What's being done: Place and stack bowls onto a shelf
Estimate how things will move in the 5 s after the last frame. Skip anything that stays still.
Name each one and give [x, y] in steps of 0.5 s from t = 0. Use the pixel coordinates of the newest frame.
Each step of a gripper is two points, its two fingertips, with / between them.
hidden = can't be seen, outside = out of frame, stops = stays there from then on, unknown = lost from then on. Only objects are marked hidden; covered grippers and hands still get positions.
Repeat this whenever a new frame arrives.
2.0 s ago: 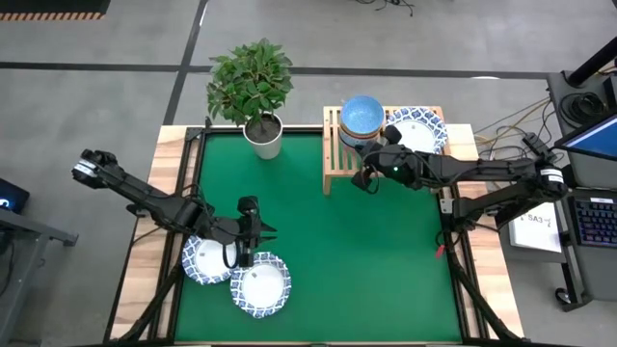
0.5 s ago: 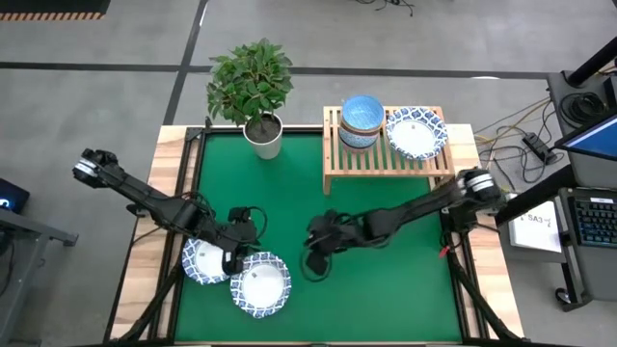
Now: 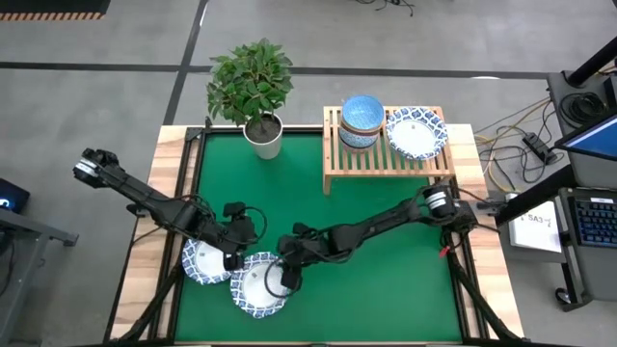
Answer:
blue patterned white plate: [260, 284] [260, 286] [261, 283] [281, 265] [323, 179] [386, 109] [428, 101] [430, 113] [428, 123] [424, 130] [416, 130]
robot's left gripper: [257, 238]/[257, 242] [255, 231]/[255, 235] [256, 220]/[256, 224] stops
robot's right gripper: [277, 263]/[280, 252] [268, 265]/[271, 255] [271, 257]/[273, 250] [285, 246]/[285, 246] [326, 165]/[326, 165] [418, 89]/[418, 89] [461, 96]/[461, 96] [456, 108]/[456, 108] [449, 120]/[450, 120] [443, 122]/[453, 122] [433, 132]/[444, 132]

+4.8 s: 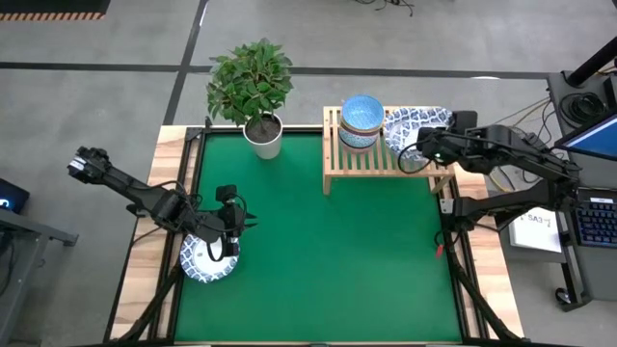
blue patterned white plate: [209, 254] [209, 254] [209, 254] [209, 254] [209, 254] [209, 254] [209, 253] [209, 252] [218, 248] [266, 237] [324, 209]
robot's left gripper: [257, 218]/[257, 223] [257, 219]/[257, 223] [257, 219]/[257, 223] [258, 219]/[258, 223] [254, 233]/[255, 237] [239, 264]/[241, 266] [233, 258]/[239, 267] [226, 258]/[235, 267] [231, 263]/[232, 264] [265, 261]/[265, 261] [314, 239]/[314, 239]
robot's right gripper: [438, 127]/[449, 128] [425, 140]/[436, 139] [420, 145]/[431, 143] [424, 142]/[439, 141] [415, 137]/[433, 134] [390, 173]/[403, 161] [393, 195]/[405, 181] [393, 199]/[404, 185] [395, 197]/[406, 183] [405, 221]/[412, 203] [412, 235]/[417, 216]

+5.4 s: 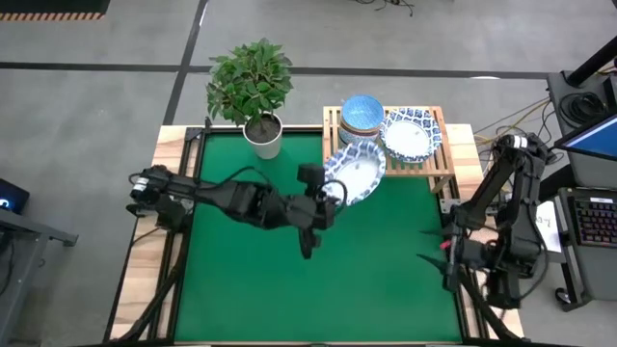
blue patterned white plate: [353, 173] [382, 154] [405, 141] [415, 136] stops
robot's left gripper: [339, 200]/[339, 200] [364, 181]/[364, 181] [387, 158]/[387, 158] [396, 152]/[396, 152] [400, 156]/[400, 157] [399, 149]/[399, 156] [402, 150]/[403, 163] [407, 164]/[407, 167] [405, 161]/[405, 161] [382, 158]/[382, 158] [338, 197]/[338, 197]
robot's right gripper: [416, 252]/[419, 232] [430, 270]/[431, 251] [430, 270]/[431, 251] [430, 270]/[431, 251] [430, 270]/[431, 251] [430, 269]/[431, 251] [430, 269]/[431, 251] [430, 269]/[431, 251] [431, 266]/[433, 247] [402, 198]/[404, 196] [406, 160]/[406, 160]

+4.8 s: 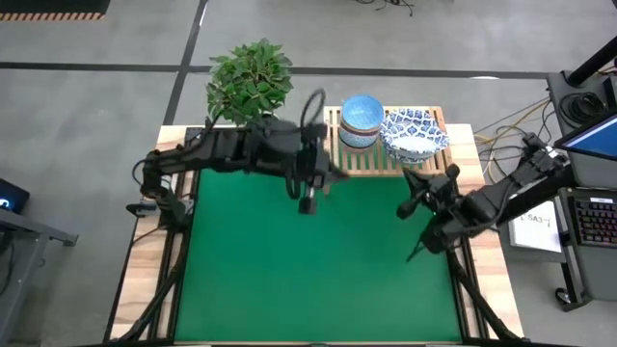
robot's left gripper: [348, 175]/[348, 175] [319, 208]/[319, 208] [283, 204]/[283, 204] [271, 200]/[271, 200] [275, 204]/[275, 204] [275, 204]/[275, 204] [275, 204]/[275, 204] [276, 206]/[276, 206] stops
robot's right gripper: [403, 171]/[403, 171] [402, 164]/[402, 164] [404, 155]/[404, 155] [405, 153]/[405, 153] [410, 146]/[410, 146] [416, 155]/[416, 155] stops

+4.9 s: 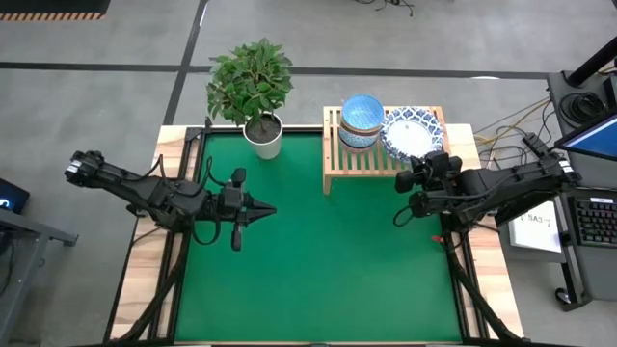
robot's left gripper: [277, 210]/[277, 210] [264, 214]/[264, 214] [245, 205]/[245, 205] [236, 199]/[236, 199] [228, 196]/[228, 196] [235, 200]/[235, 200] [243, 207]/[243, 207] [242, 199]/[242, 199] stops
robot's right gripper: [411, 157]/[411, 157] [394, 171]/[394, 171] [370, 207]/[370, 207] [389, 199]/[389, 199] [402, 197]/[402, 197] [394, 206]/[394, 206] stops

